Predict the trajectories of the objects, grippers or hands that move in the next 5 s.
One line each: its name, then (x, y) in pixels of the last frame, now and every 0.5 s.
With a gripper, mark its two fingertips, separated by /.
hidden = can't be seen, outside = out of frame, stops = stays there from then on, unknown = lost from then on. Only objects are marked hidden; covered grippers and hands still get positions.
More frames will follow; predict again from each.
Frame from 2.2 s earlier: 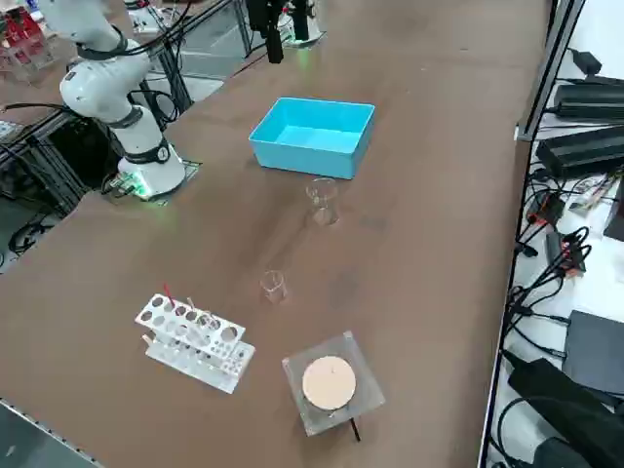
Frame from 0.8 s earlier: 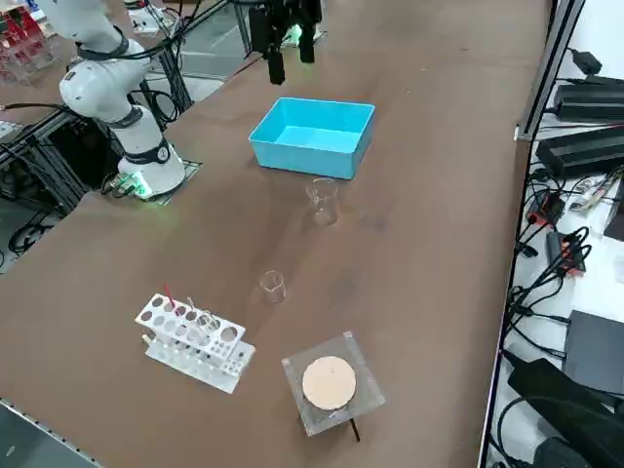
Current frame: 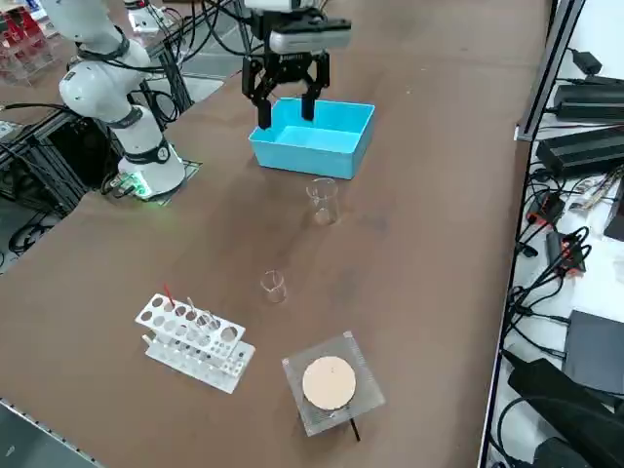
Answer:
gripper: (264, 129)/(307, 122) (263, 151)/(308, 154) (261, 175)/(304, 186) (256, 206)/(295, 223) (240, 238)/(272, 258) (225, 247)/(253, 267) (212, 261)/(238, 279) (203, 269)/(227, 286) (199, 279)/(222, 295) (192, 284)/(215, 299) (186, 291)/(208, 305)

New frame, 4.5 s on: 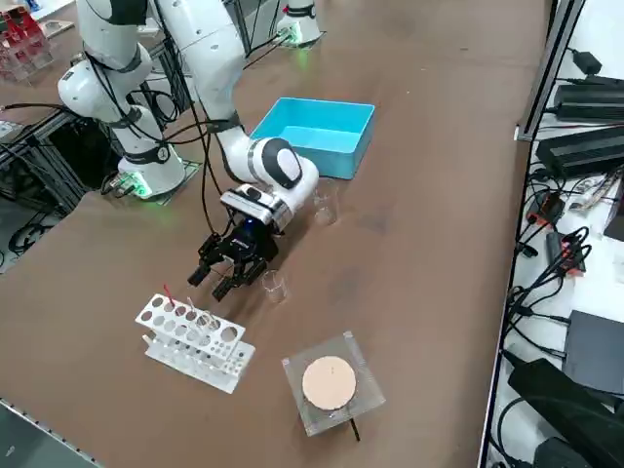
gripper: (192, 284)/(215, 299) (186, 291)/(208, 305) (185, 295)/(207, 308) (179, 301)/(200, 314) (177, 304)/(196, 316) (177, 307)/(192, 316) (178, 310)/(189, 317) (180, 312)/(189, 317) (180, 313)/(186, 317) stops

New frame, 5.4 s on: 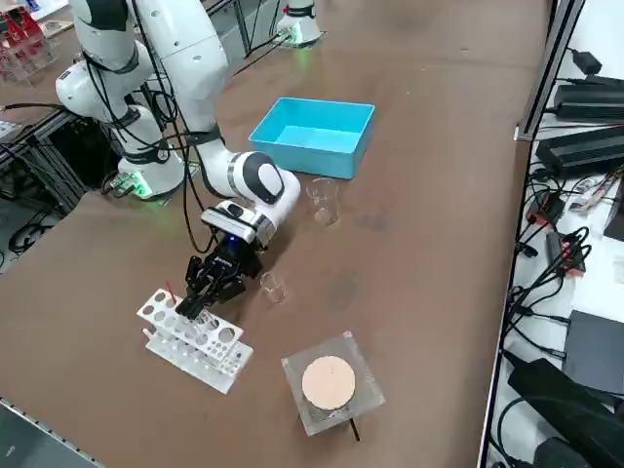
clear plastic dropper: (197, 321) (195, 320) (193, 316) (192, 311) (190, 306) (189, 293) (187, 280) (201, 262) (230, 241) (257, 221) (278, 206)
gripper: (183, 316)/(185, 317) (180, 315)/(182, 316) (176, 313)/(178, 314) (173, 308)/(175, 309) (171, 299)/(173, 301) (171, 293)/(173, 294) (165, 278)/(167, 279) (183, 254)/(185, 256) (217, 235)/(219, 236) (246, 210)/(249, 211) (267, 196)/(269, 197)

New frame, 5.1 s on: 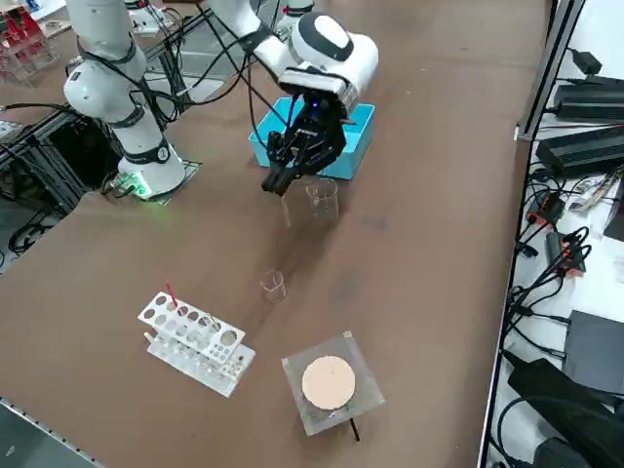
clear plastic dropper: (284, 202) (299, 184) (313, 171) (327, 157) (329, 160) (321, 179) (318, 187) (317, 192) (316, 196) stops
gripper: (271, 191)/(273, 192) (286, 173)/(288, 174) (311, 145)/(313, 145) (328, 135)/(330, 136) (318, 142)/(320, 143) (309, 166)/(311, 166) (307, 180)/(309, 180) (307, 183)/(309, 184) (305, 186)/(309, 188) (304, 188)/(314, 193) (300, 178)/(326, 191)

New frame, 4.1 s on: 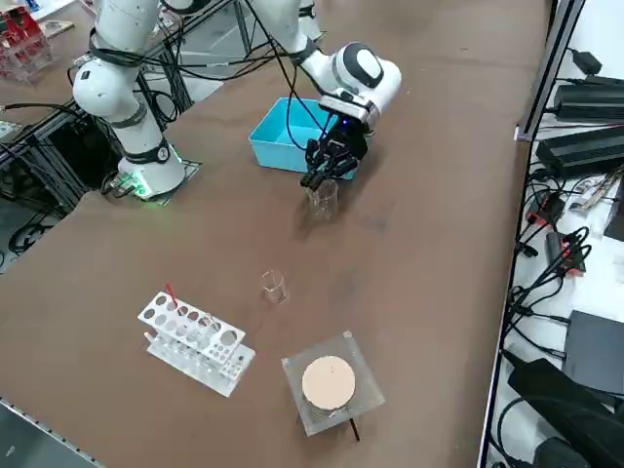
gripper: (305, 187)/(309, 189) (304, 188)/(315, 194) (300, 173)/(329, 187) (302, 149)/(333, 166) (285, 136)/(315, 159) (243, 152)/(267, 181) (206, 176)/(227, 208) (175, 210)/(199, 239) (163, 230)/(188, 255) (161, 248)/(188, 270) (162, 263)/(189, 283)

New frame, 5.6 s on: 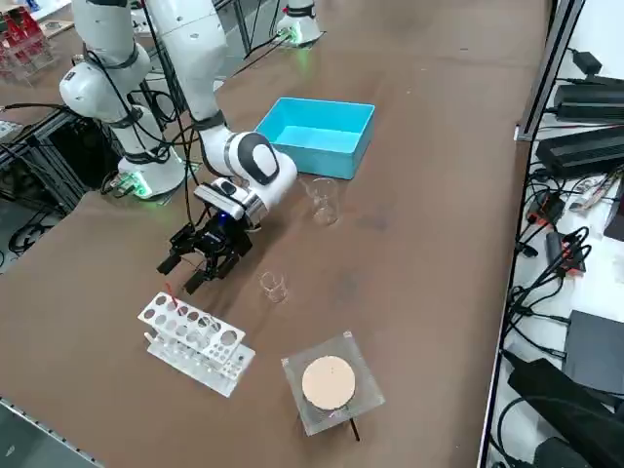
gripper: (161, 273)/(187, 292) (154, 281)/(179, 300) (154, 285)/(174, 301) (154, 287)/(172, 301) (155, 290)/(171, 302) (156, 293)/(171, 303) (159, 295)/(168, 302) (161, 297)/(165, 301) stops

